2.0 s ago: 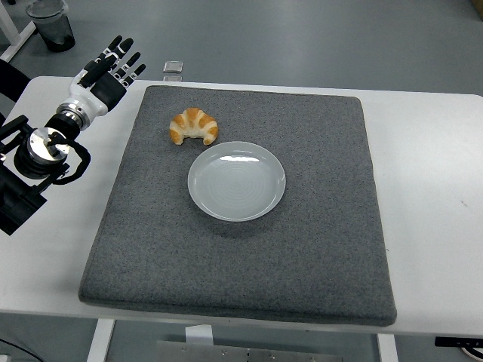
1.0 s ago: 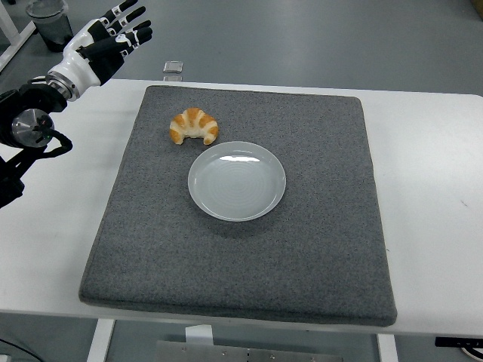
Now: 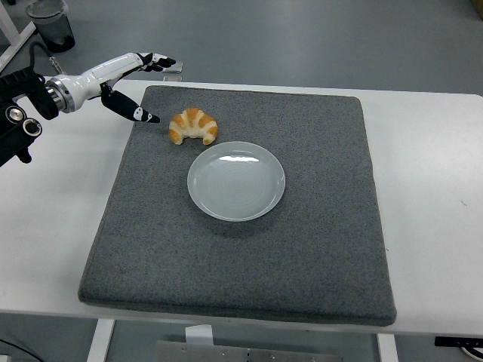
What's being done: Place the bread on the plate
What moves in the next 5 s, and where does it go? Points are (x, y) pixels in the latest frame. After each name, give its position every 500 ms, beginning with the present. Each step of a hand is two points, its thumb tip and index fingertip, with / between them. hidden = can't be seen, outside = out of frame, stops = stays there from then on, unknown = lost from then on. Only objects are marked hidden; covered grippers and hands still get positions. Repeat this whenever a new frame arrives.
croissant bread: (194, 126) (194, 126) (194, 126) (194, 126) (194, 126) (194, 126) (195, 124) (195, 124) (195, 124) (200, 112) (205, 87)
five-fingered robot hand: (159, 121)/(175, 62) (157, 132)/(174, 80) (187, 134)/(199, 90) (196, 136)/(206, 94) (202, 141)/(210, 100) (200, 140)/(210, 99) (199, 139)/(210, 110) (199, 138)/(209, 114) (198, 137)/(208, 114) (204, 124)/(215, 102) (210, 100)/(222, 77)

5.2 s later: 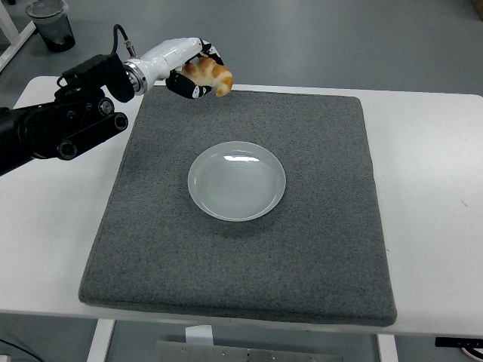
croissant bread: (206, 75) (225, 57) (244, 69) (250, 106) (240, 149) (231, 176) (226, 183) (227, 184) stops
five-fingered robot hand: (211, 89)/(223, 65) (230, 71)/(245, 44) (249, 84)/(269, 56) (253, 120)/(277, 95) (242, 161)/(266, 141) (232, 187)/(256, 171) (227, 193)/(250, 177) (228, 196)/(260, 170) (232, 195)/(270, 154) (246, 182)/(278, 127) (261, 131)/(273, 72)

